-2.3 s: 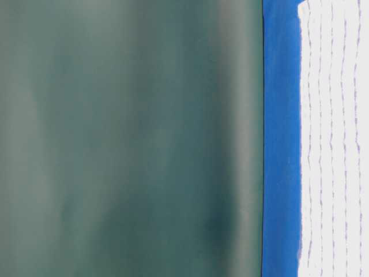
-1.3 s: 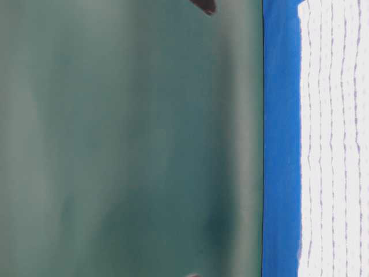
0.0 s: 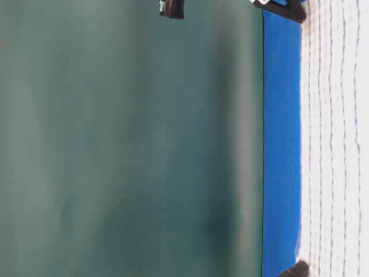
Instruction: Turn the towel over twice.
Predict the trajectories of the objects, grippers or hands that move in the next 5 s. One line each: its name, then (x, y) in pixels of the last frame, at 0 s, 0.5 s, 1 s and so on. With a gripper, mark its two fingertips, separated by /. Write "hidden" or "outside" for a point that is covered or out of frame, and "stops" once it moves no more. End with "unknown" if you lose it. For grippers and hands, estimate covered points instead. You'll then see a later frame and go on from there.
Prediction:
white towel with blue stripes: (337, 140) (310, 140) (263, 140) (201, 138) (199, 137) (267, 136) (322, 138) (337, 139) stops
left gripper: (307, 267)/(303, 262) (247, 261)/(244, 257) (176, 258)/(173, 255) (107, 259)/(102, 256) (116, 261)/(111, 258) outside outside outside outside outside outside
right gripper: (305, 17)/(302, 22) (255, 21)/(252, 25) (187, 20)/(184, 24) (112, 11)/(108, 15) (101, 6)/(97, 9) outside outside outside outside outside outside

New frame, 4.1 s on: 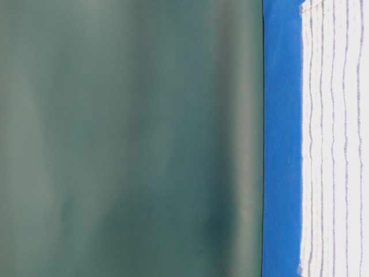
white towel with blue stripes: (337, 139) (337, 139) (337, 139) (337, 139) (337, 139) (337, 139) (336, 140) (333, 140) (330, 141) (294, 138) (233, 133)
left gripper: outside outside outside outside outside (276, 268)/(268, 262) (276, 266)/(269, 261) (277, 263)/(271, 258) (277, 260)/(273, 256) (232, 256)/(228, 253) (154, 253)/(149, 250)

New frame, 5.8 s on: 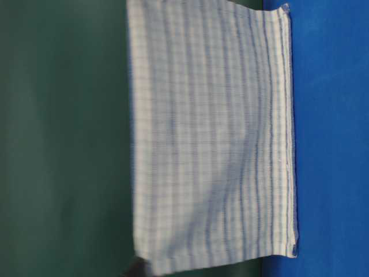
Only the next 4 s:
white towel with blue stripes: (212, 133) (302, 134) (336, 138) stops

